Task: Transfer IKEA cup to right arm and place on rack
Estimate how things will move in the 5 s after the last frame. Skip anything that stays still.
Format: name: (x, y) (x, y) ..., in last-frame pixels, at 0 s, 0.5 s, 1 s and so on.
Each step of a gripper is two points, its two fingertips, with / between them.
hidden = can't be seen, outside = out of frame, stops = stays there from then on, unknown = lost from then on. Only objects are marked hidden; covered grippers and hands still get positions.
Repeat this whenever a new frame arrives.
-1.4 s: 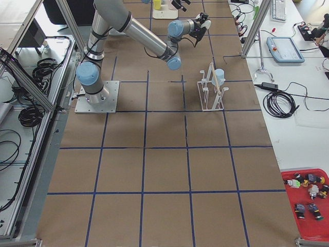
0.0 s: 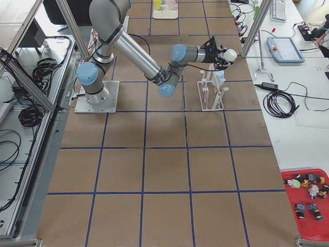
white cup: (229, 56) (231, 63) (232, 70) (233, 77) (232, 78) (231, 80) (230, 81) (227, 88) (224, 93) stops
robot's right gripper: (231, 51)/(234, 62) (234, 63)/(238, 72) (235, 68)/(240, 77) (235, 73)/(240, 82) (234, 76)/(239, 85) (233, 78)/(237, 88) (232, 78)/(237, 87) (231, 76)/(237, 88) (234, 71)/(239, 83) (235, 64)/(240, 78) (225, 61)/(226, 77)

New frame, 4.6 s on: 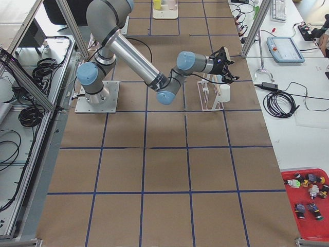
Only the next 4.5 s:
robot's right gripper: (235, 63)/(239, 78) (224, 61)/(224, 76) (203, 51)/(203, 64) (178, 40)/(177, 53) (169, 38)/(168, 49) (167, 40)/(166, 50) (166, 39)/(166, 48) stops

